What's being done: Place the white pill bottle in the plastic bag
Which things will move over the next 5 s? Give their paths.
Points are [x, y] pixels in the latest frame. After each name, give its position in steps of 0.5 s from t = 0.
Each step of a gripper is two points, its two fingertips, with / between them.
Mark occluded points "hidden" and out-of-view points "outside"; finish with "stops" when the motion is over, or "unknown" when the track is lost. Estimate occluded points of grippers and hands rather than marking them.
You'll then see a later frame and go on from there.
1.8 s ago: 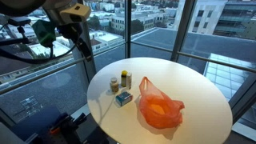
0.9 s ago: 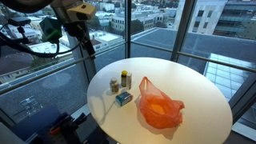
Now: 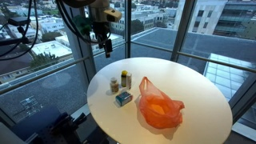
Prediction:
white pill bottle: [114, 86] [114, 86] [114, 86] [114, 86] [114, 86] [114, 86] [117, 82] [120, 76] [123, 70] [133, 70] [142, 70]
slim white tube: [129, 81] [129, 81] [129, 81] [129, 81] [129, 81] [129, 81] [129, 81] [130, 81] [130, 81] [133, 83] [137, 86]
gripper: [108, 58]/[101, 50] [113, 67]/[107, 59] [113, 68]/[108, 60] [115, 75]/[109, 67] [115, 79]/[109, 72] [116, 82]/[110, 74] [115, 83]/[111, 78] [117, 78]/[114, 75] [124, 68]/[120, 65] [135, 63]/[132, 59] [143, 65]/[140, 60]

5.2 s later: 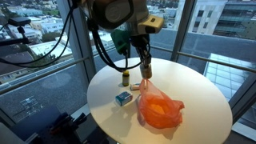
white pill bottle: [146, 70] [148, 81] [148, 91] [145, 97] [145, 103] [145, 105] stops
orange plastic bag: [160, 107] [160, 107] [160, 107] [157, 108] [155, 110] [154, 110] stops
gripper: [146, 67]/[143, 62] [151, 79]/[148, 73] [149, 90]/[147, 84] [145, 95]/[144, 89] [146, 103]/[145, 96] [146, 105]/[144, 98] [144, 106]/[142, 100] [144, 106]/[142, 97] [143, 102]/[139, 89] [135, 90]/[129, 78] [120, 76]/[113, 65]

